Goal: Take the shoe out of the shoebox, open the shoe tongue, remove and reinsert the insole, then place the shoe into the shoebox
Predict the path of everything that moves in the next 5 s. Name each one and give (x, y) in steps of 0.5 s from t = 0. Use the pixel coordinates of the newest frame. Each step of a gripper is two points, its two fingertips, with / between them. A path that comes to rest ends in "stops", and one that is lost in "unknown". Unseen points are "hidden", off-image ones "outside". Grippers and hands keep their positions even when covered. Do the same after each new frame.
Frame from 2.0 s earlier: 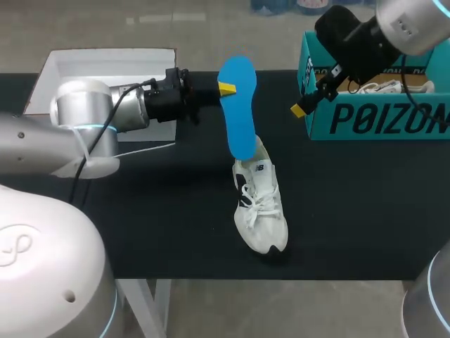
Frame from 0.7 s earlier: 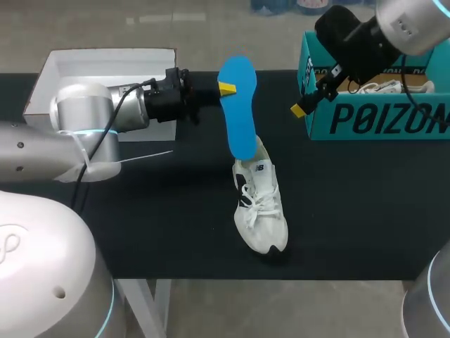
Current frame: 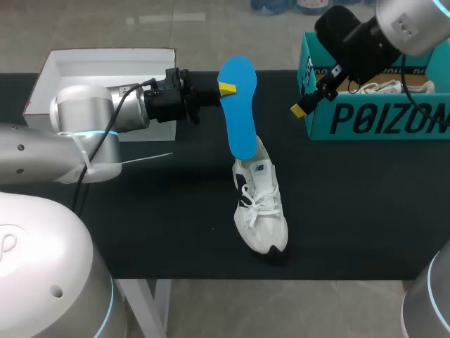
black and blue insole: (238, 105) (238, 105) (238, 105) (238, 105) (239, 104) (240, 101) (240, 102) (240, 104) (240, 104) (240, 101) (243, 96)
robot's left gripper: (236, 91)/(235, 90) (235, 91)/(235, 90) (236, 91)/(235, 90) (236, 91)/(235, 90) (235, 91)/(235, 90) (237, 87)/(237, 86) (238, 101)/(239, 101) (238, 103)/(239, 103) (239, 103)/(239, 104) (238, 101)/(239, 102) (241, 100)/(241, 101)

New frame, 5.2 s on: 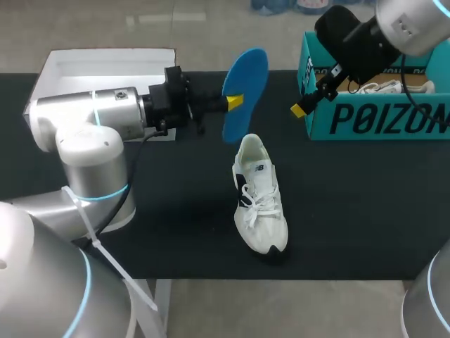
black and blue insole: (245, 94) (246, 92) (247, 92) (251, 91) (254, 106) (252, 108) (252, 116) (256, 132) (259, 147) (257, 150) (254, 150)
robot's left gripper: (241, 97)/(242, 98) (243, 95)/(243, 96) (243, 95)/(243, 96) (245, 95)/(245, 96) (251, 108)/(252, 110) (246, 110)/(246, 112) (246, 111)/(246, 112) (254, 131)/(253, 133) (257, 148)/(256, 150) (257, 148)/(257, 150) (255, 151)/(255, 153)

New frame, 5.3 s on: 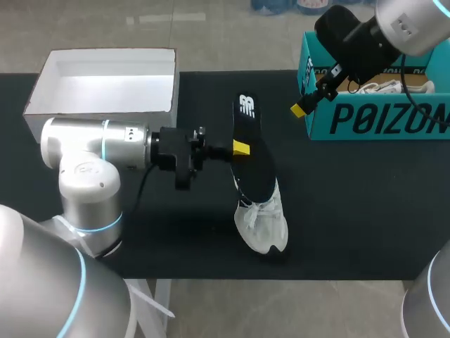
black and blue insole: (252, 150) (241, 125) (243, 120) stops
robot's left gripper: (249, 152)/(249, 153) (236, 128)/(236, 129) (241, 127)/(241, 127) stops
robot's right gripper: (296, 112)/(317, 90) (296, 112)/(317, 90) (296, 112)/(317, 90) (296, 112)/(317, 90) (296, 112)/(317, 90) (292, 118)/(310, 104) (297, 119)/(304, 116) (288, 122)/(294, 118) (272, 117)/(280, 114) (257, 116)/(263, 115) (250, 115)/(257, 115)

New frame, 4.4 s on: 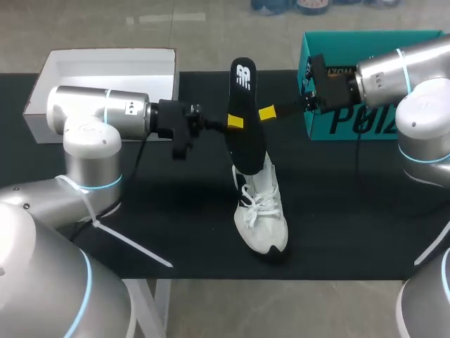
robot's left gripper: (242, 125)/(242, 125) (243, 125)/(242, 125) (243, 125)/(242, 125) (242, 125)/(242, 126) (242, 125)/(242, 126) (242, 125)/(242, 126) (243, 126)/(242, 128) (241, 121)/(232, 135) (214, 133)/(199, 152) (183, 136)/(165, 160) (164, 133)/(144, 159)
robot's right gripper: (260, 116)/(266, 115) (251, 115)/(257, 115) (249, 116)/(253, 116) (249, 117)/(249, 117) stops

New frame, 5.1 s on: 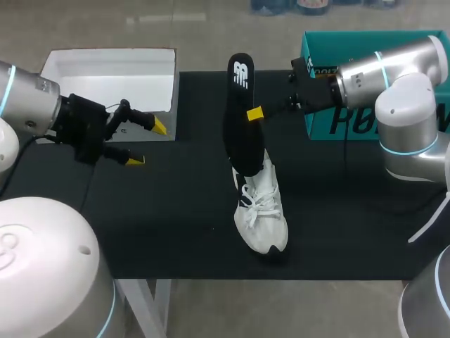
black and blue insole: (243, 118) (243, 118) (243, 118) (243, 118) (243, 118) (243, 118) (243, 118) (243, 118) (245, 116) (249, 111) (254, 106)
robot's right gripper: (248, 117)/(248, 117) (248, 117)/(248, 117) (248, 117)/(248, 117) (248, 117)/(248, 117) (248, 117)/(248, 117) (248, 117)/(248, 117) (248, 117)/(248, 117) (248, 117)/(248, 117) (245, 114)/(245, 114) (242, 105)/(243, 105) (258, 101)/(258, 101)

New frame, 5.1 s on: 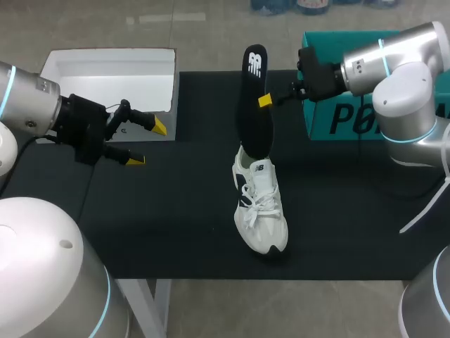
black and blue insole: (255, 105) (255, 120) (257, 133) (257, 151) (257, 161) (257, 163) (256, 165) (258, 172) (259, 180) (260, 184) (259, 184)
robot's right gripper: (259, 103)/(260, 103) (261, 121)/(261, 121) (261, 136)/(262, 136) (265, 152)/(265, 152) (262, 167)/(262, 167) (253, 154)/(261, 152) (252, 144)/(257, 143) (256, 149)/(257, 149) (258, 168)/(258, 168) (253, 164)/(259, 163) (253, 153)/(258, 152)

